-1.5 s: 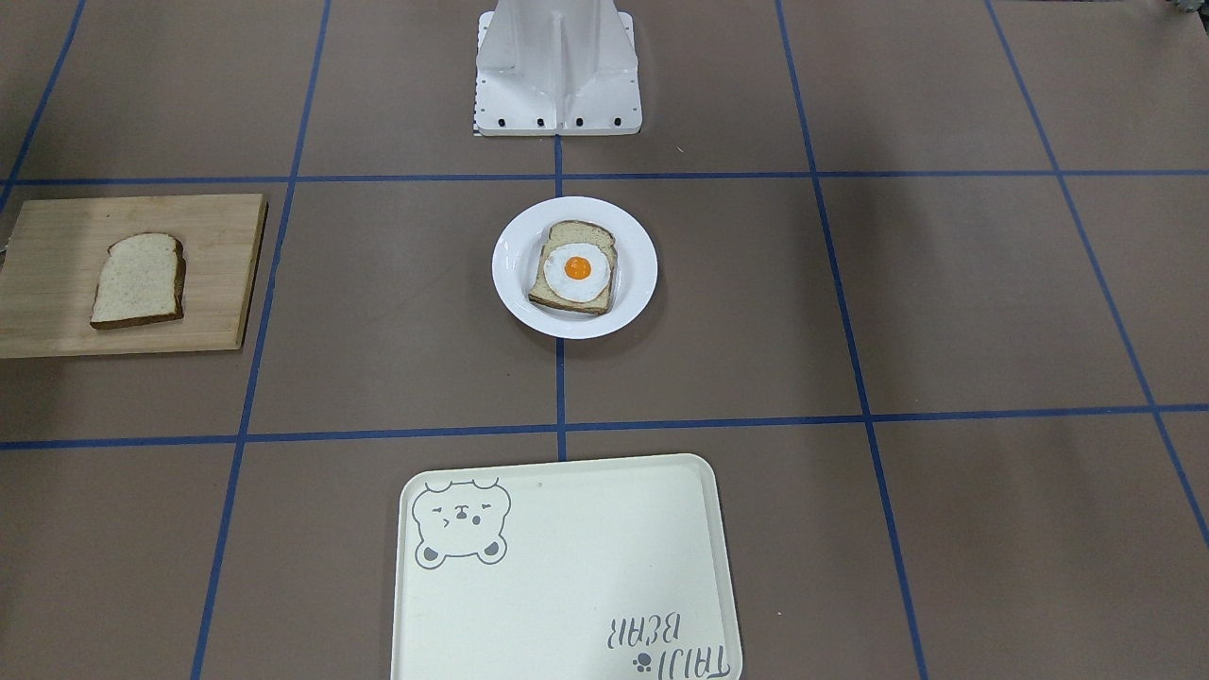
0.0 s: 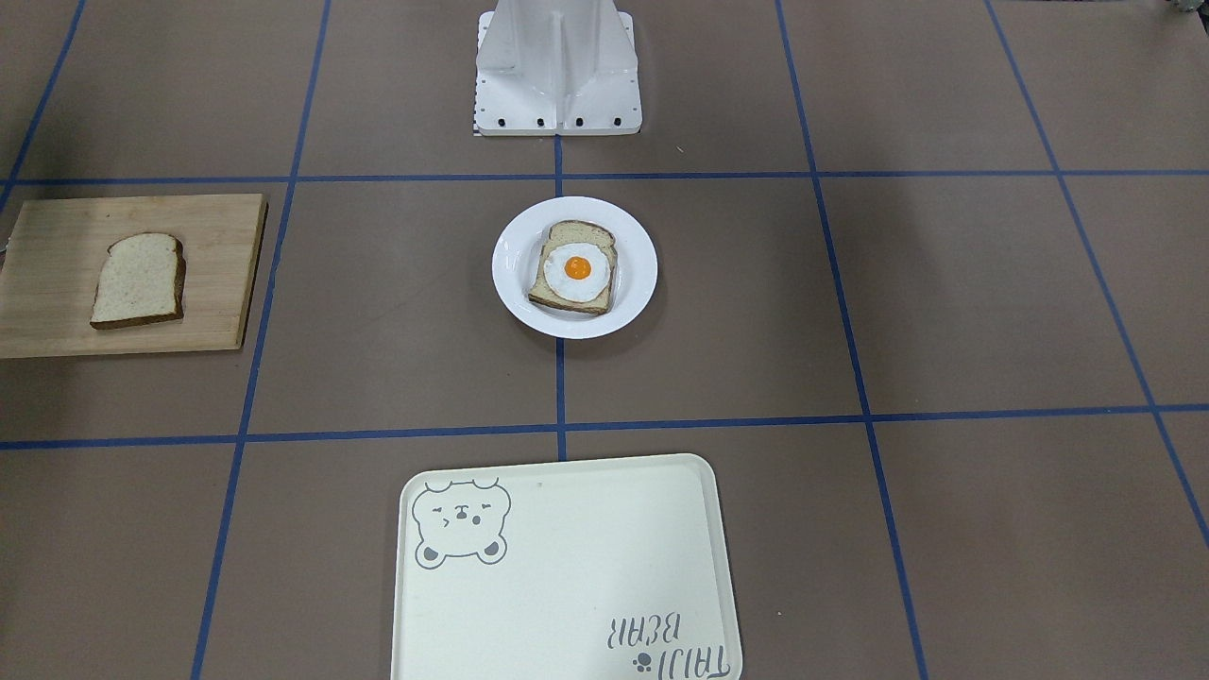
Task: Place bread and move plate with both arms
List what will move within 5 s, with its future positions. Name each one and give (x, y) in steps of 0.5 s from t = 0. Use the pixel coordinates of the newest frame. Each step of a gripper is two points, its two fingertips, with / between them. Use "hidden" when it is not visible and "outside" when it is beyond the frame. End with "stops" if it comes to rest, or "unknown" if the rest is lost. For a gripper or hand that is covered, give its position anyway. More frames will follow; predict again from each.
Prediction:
robot's right gripper: outside outside outside (74, 320)/(4, 333) (109, 310)/(54, 323) (122, 303)/(73, 315) (120, 306)/(91, 313) (120, 306)/(106, 310) (118, 303)/(117, 303) (114, 302)/(114, 302) (100, 287)/(91, 290)

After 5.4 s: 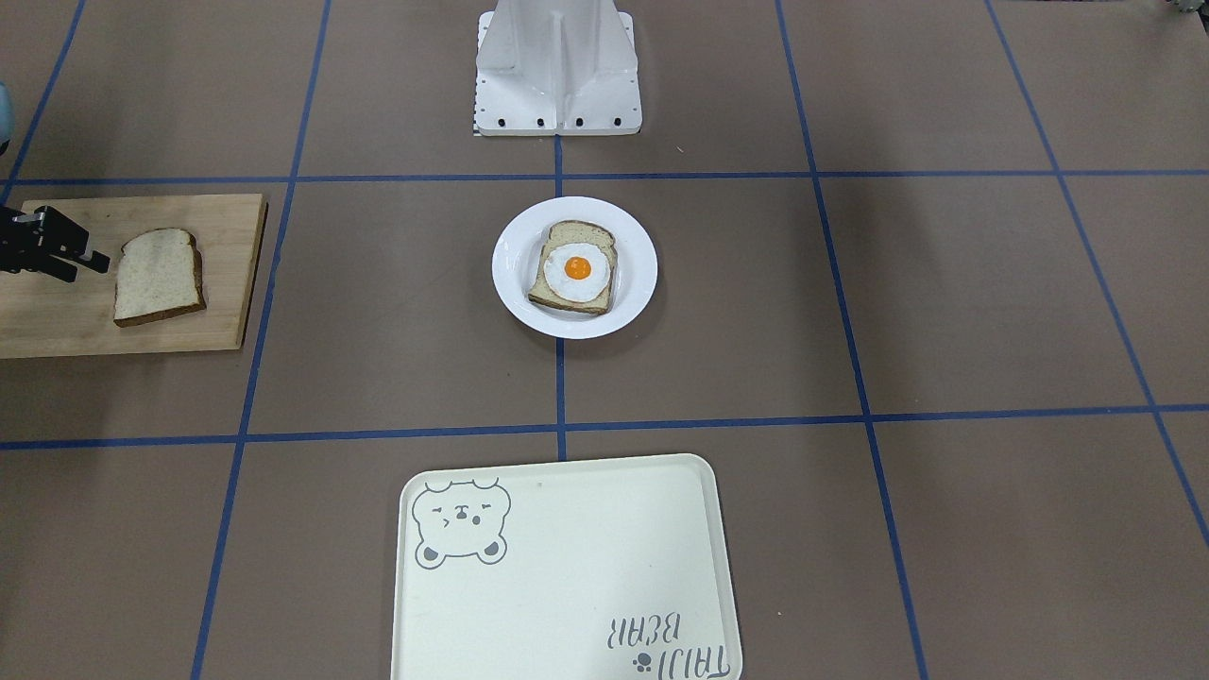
plain bread slice: (159, 276) (159, 276) (160, 275) (161, 275) (162, 274) (162, 274) (165, 273) (168, 273) (171, 272) (163, 264) (149, 251)
robot's right gripper: (108, 268)/(77, 277) (105, 272)/(80, 281) (131, 288)/(109, 297) (143, 291)/(121, 300) (142, 288)/(120, 297) (140, 281)/(119, 292) (138, 272)/(116, 284) (140, 275)/(127, 282) (135, 278)/(133, 279) (129, 261)/(127, 262) (108, 250)/(107, 251)

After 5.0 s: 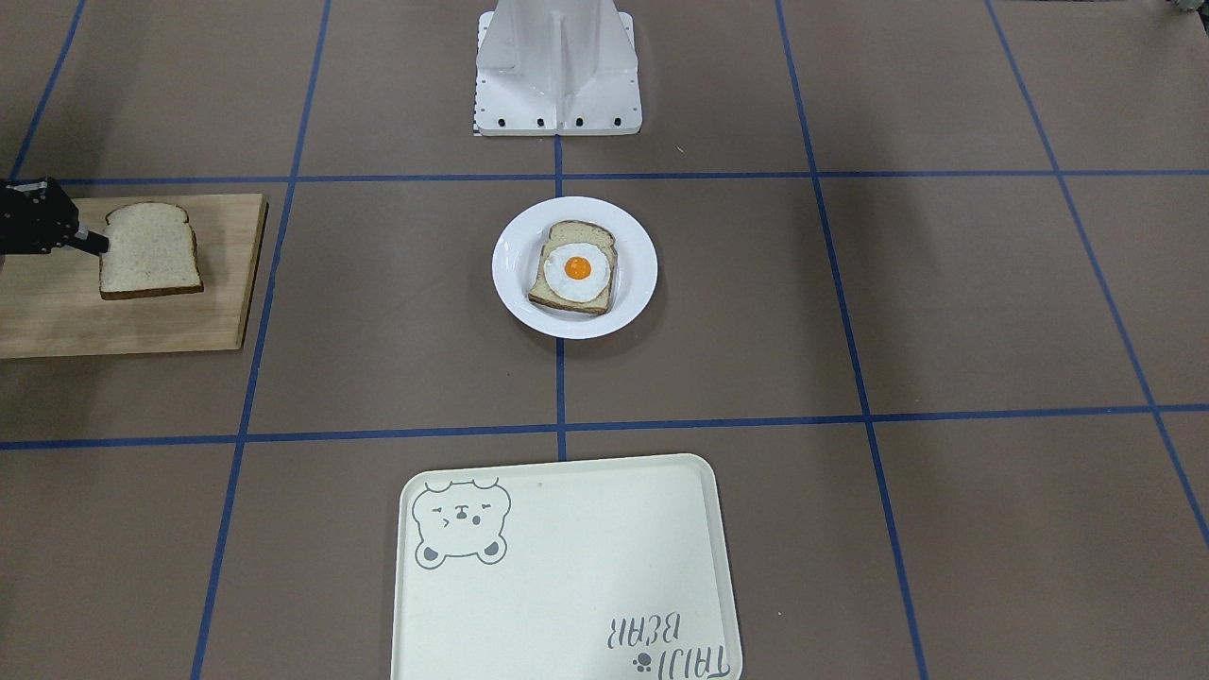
plain bread slice: (149, 251) (247, 266) (344, 280) (453, 271) (574, 238) (585, 242) (574, 254) stops
robot's right gripper: (108, 250)/(107, 251) (130, 274)/(129, 275) (244, 287)/(242, 289) (443, 260)/(442, 261) (554, 223)/(552, 224) (557, 226)/(555, 227) (542, 240)/(540, 241) (541, 243)/(539, 244) (545, 246)/(525, 255) (506, 266)/(449, 285) (341, 341)/(267, 352)

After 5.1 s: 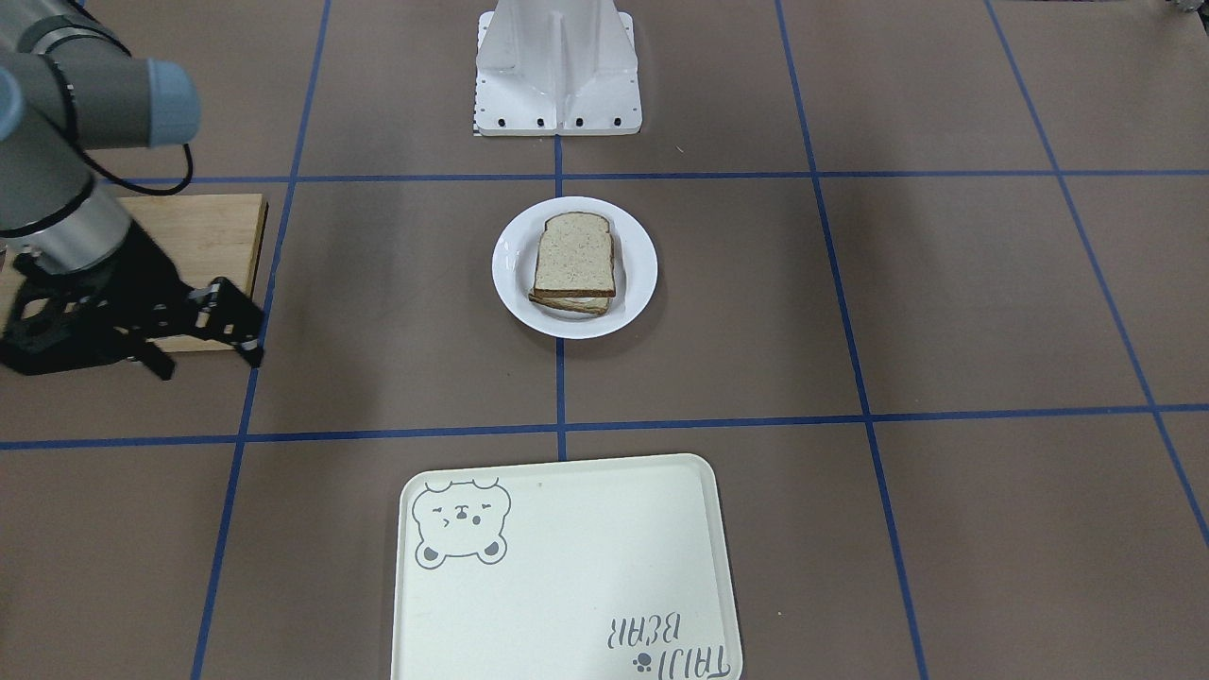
robot's left gripper: outside (1149, 300)/(1082, 272) (963, 290)/(911, 262) (780, 292)/(732, 267) (692, 289)/(653, 267) (660, 266)/(637, 251) (653, 260)/(633, 246) (661, 260)/(643, 247) (654, 259)/(635, 247) (638, 251)/(623, 241) (632, 247)/(622, 241)
robot's right gripper: (260, 359)/(179, 372) outside outside outside stops

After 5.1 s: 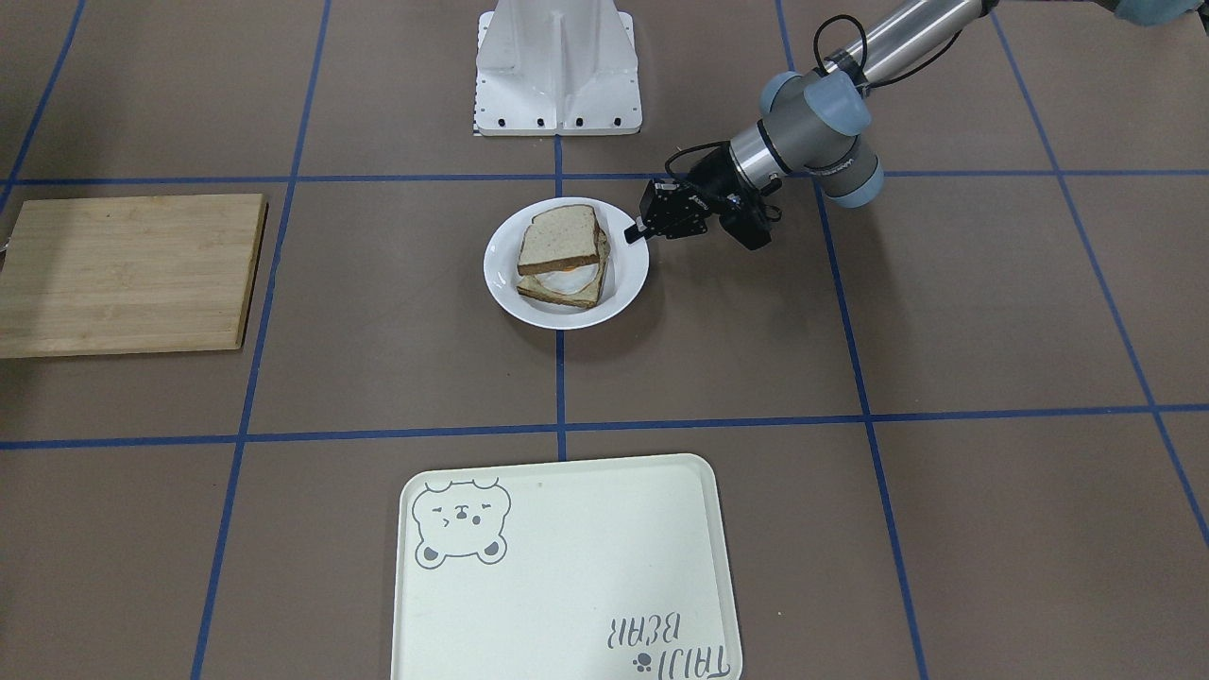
plain bread slice: (559, 240) (551, 262) (543, 285) (543, 343) (571, 530) (565, 592) stops
round white plate: (565, 263) (561, 284) (557, 305) (561, 359) (593, 533) (586, 581) (580, 585) stops
bread slice with fried egg: (565, 264) (560, 285) (555, 305) (559, 358) (591, 529) (584, 579) (577, 583) stops
robot's left gripper: (628, 243)/(624, 240) (622, 233)/(620, 232) (616, 240)/(614, 239) (613, 295)/(612, 295) (620, 444)/(619, 445) (606, 512)/(606, 513) (588, 492)/(585, 499) (590, 441)/(575, 461) (616, 357)/(586, 363) (668, 302)/(610, 287) (779, 289)/(703, 273)

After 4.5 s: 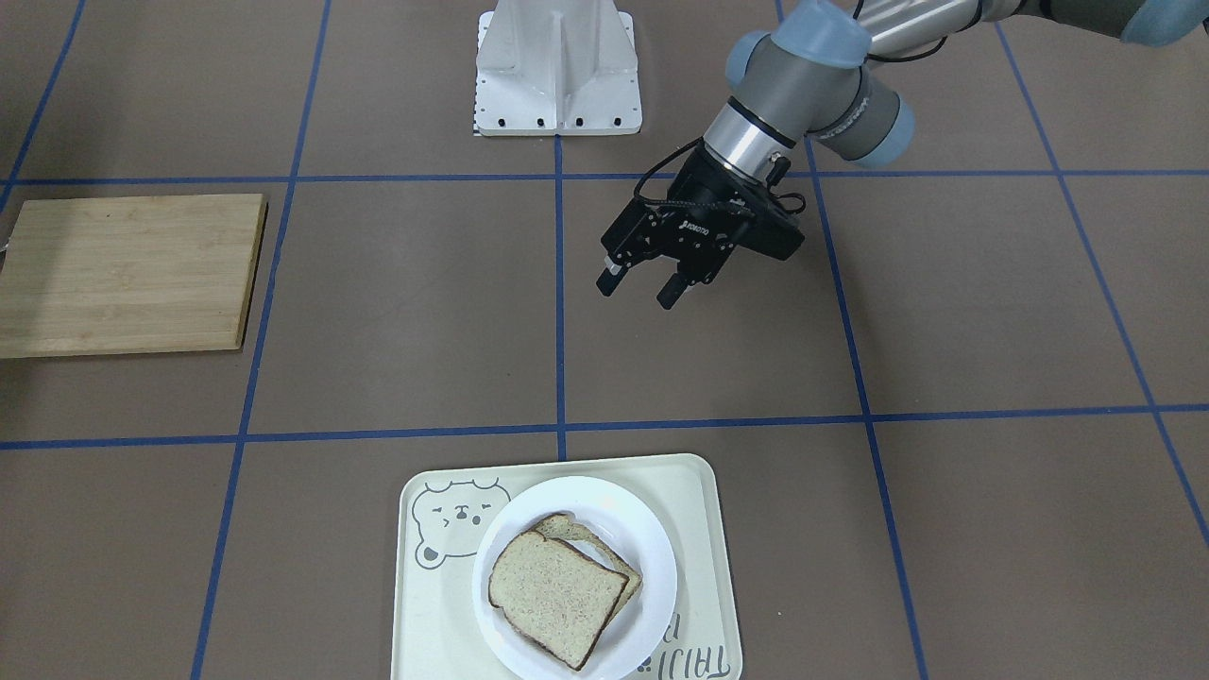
robot's left gripper: (661, 306)/(605, 292) (765, 287)/(691, 271) (954, 312)/(867, 299) (1193, 329)/(1097, 308) outside outside outside outside outside stops

